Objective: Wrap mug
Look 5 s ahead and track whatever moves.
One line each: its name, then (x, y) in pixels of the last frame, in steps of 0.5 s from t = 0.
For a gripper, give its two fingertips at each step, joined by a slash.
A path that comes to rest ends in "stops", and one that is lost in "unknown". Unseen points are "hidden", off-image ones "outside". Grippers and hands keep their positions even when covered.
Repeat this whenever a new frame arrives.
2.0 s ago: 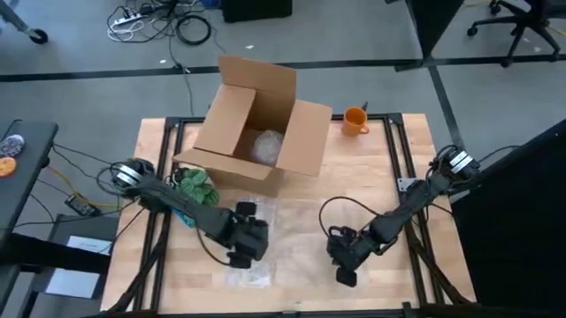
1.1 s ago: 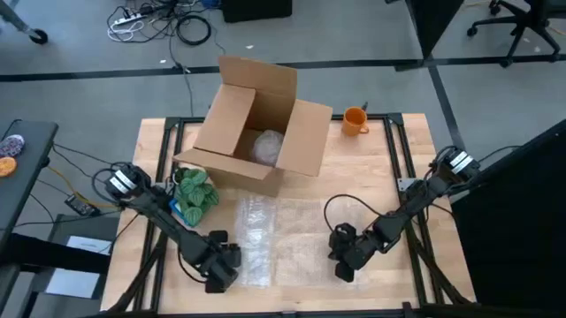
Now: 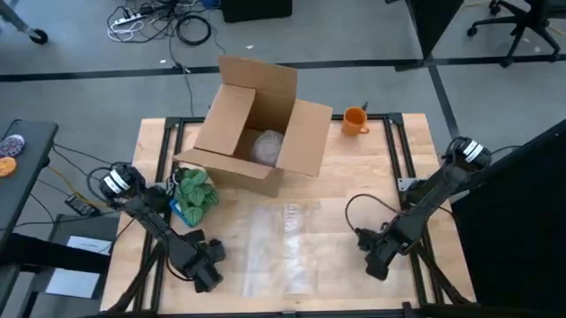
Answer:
orange mug: (355, 122) (355, 122) (355, 122) (355, 122) (355, 122) (355, 122) (355, 122) (355, 122) (355, 122) (355, 124) (352, 138)
left gripper: (221, 252)/(219, 249) (230, 242)/(224, 235) (231, 238)/(225, 232) (223, 240)/(218, 234) (243, 237)/(237, 227) (265, 241)/(261, 228) (269, 232)/(265, 221) (269, 212)/(263, 204) (270, 205)/(263, 198) (272, 207)/(266, 198) (267, 218)/(262, 208)
right gripper: (359, 241)/(359, 238) (344, 240)/(345, 234) (337, 244)/(338, 238) (344, 238)/(346, 231) (344, 213)/(348, 205) (344, 167)/(349, 161) (345, 135)/(350, 127) (345, 121)/(348, 112) (348, 122)/(350, 114) (348, 123)/(349, 118) (343, 136)/(345, 132)

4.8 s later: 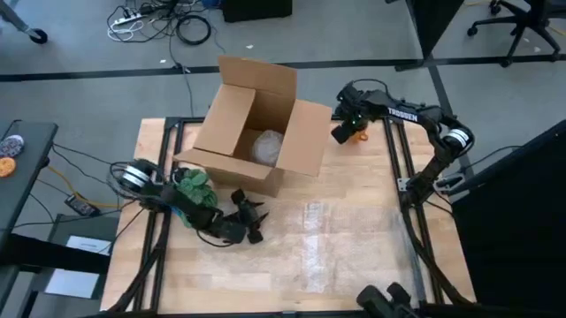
orange mug: (355, 129) (348, 152) (347, 198) (338, 211) (333, 224) (340, 234) (341, 242) (323, 239) (314, 232) stops
bubble wrap sheet: (302, 248) (302, 248) (302, 248) (302, 248) (300, 248) (288, 249) (276, 249) (266, 250) (263, 250) stops
cardboard box: (257, 129) (242, 140) (241, 140) (257, 130) (269, 121) (268, 119) stops
left gripper: (270, 212)/(264, 202) (262, 228)/(257, 217) (267, 229)/(264, 219) (290, 219)/(288, 209) (304, 215)/(302, 205) (283, 231)/(283, 222) (269, 244)/(268, 236) (277, 248)/(275, 237) (281, 250)/(278, 237) (279, 248)/(276, 236) (276, 246)/(274, 235)
right gripper: (348, 127)/(349, 123) (337, 150)/(339, 146) (334, 198)/(336, 193) (334, 213)/(336, 208) (336, 226)/(337, 222) (342, 234)/(343, 230) (343, 242)/(345, 238) (324, 249)/(329, 243) (316, 245)/(321, 240) stops

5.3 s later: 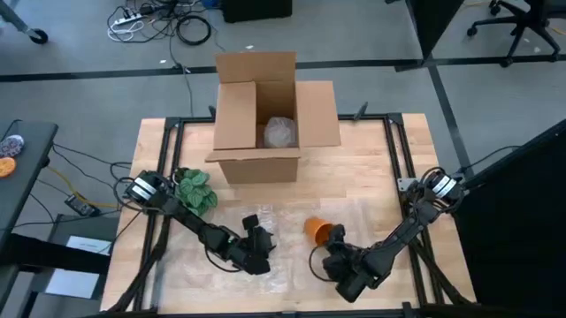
orange mug: (320, 231) (320, 232) (320, 234) (325, 237) (328, 239) (329, 241) (326, 239) (322, 239) (318, 239) (311, 239) (308, 242)
left gripper: (277, 246)/(274, 234) (277, 246)/(274, 233) (277, 245)/(274, 233) (277, 245)/(274, 233) (278, 246)/(276, 234) (293, 245)/(291, 233) (309, 244)/(308, 231) (308, 243)/(308, 231) (307, 242)/(307, 231) (302, 240)/(302, 229) (296, 241)/(296, 231)
right gripper: (322, 245)/(326, 240) (322, 246)/(326, 241) (322, 249)/(329, 241) (326, 255)/(335, 246) (332, 257)/(339, 248) (333, 257)/(337, 245) (326, 253)/(330, 241) (321, 249)/(325, 238) (316, 246)/(320, 235) (308, 242)/(311, 231) (303, 243)/(307, 234)

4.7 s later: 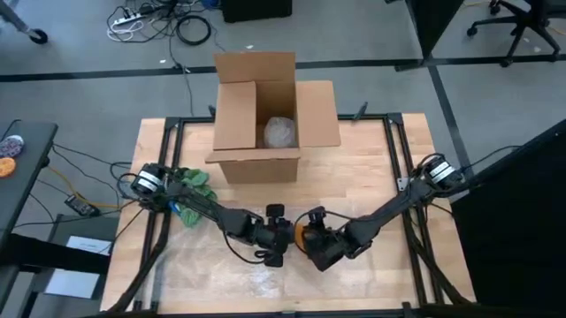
orange mug: (308, 238) (308, 245) (308, 251) (309, 251) (308, 248) (306, 244) (303, 240) (298, 241) (297, 242) (298, 234) (299, 233)
left gripper: (298, 239)/(298, 228) (295, 242)/(294, 231) (290, 240)/(289, 231) (284, 234)/(283, 227) (279, 221)/(278, 217) stops
right gripper: (303, 239)/(307, 230) (305, 246)/(309, 236) (317, 254)/(321, 243) (339, 263)/(343, 253) (352, 261)/(356, 251) (334, 252)/(337, 242) (316, 244)/(319, 234) (307, 243)/(311, 233) (306, 244)/(309, 233) (309, 237)/(312, 228) (310, 238)/(313, 227)

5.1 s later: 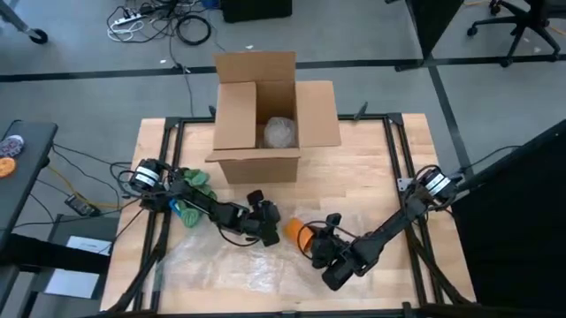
orange mug: (299, 233) (299, 238) (301, 238) (301, 238) (301, 238) (301, 238) (301, 238) (301, 238) (300, 239) (299, 243) (304, 247)
left gripper: (279, 217)/(277, 214) (279, 216)/(277, 213) (279, 216)/(277, 213) (279, 216)/(277, 213) (281, 217)/(279, 213) (281, 219)/(280, 213) (281, 220)/(280, 213) (282, 223)/(281, 214) (287, 228)/(284, 215) (289, 228)/(287, 215) (293, 229)/(290, 218)
right gripper: (310, 238)/(313, 228) (311, 242)/(315, 232) (333, 246)/(335, 238) (363, 268)/(368, 259) (341, 267)/(344, 259) (333, 268)/(335, 261) (327, 269)/(330, 263) (319, 270)/(322, 265) (306, 268)/(309, 264) (310, 271)/(313, 267) (318, 272)/(321, 268)

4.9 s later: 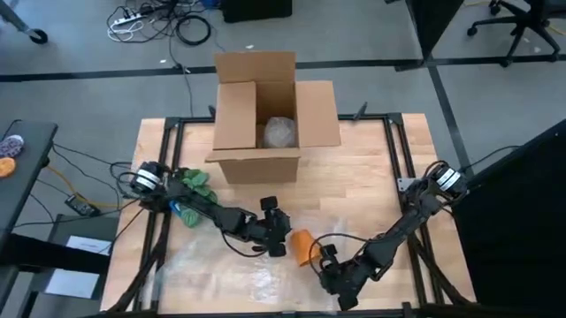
orange mug: (304, 247) (304, 247) (303, 246) (296, 243) (290, 240) (284, 225) (285, 220) (286, 221) stops
bubble wrap sheet: (257, 256) (254, 257) (244, 256) (242, 253) (239, 250) (237, 237) (241, 231) (243, 238) (243, 245) stops
left gripper: (293, 229)/(290, 217) (292, 230)/(290, 221) (292, 229)/(290, 221) (287, 232)/(287, 225) (282, 235)/(283, 230) (279, 223)/(279, 218) (279, 219)/(279, 214) (280, 223)/(281, 217) stops
right gripper: (318, 274)/(321, 269) (319, 259)/(322, 254) (325, 228)/(328, 220) (325, 227)/(329, 220) (326, 227)/(330, 219) (323, 227)/(326, 219) (320, 227)/(323, 218) (319, 232)/(321, 223) (313, 232)/(315, 222) (304, 223)/(305, 214) (295, 219)/(297, 214)

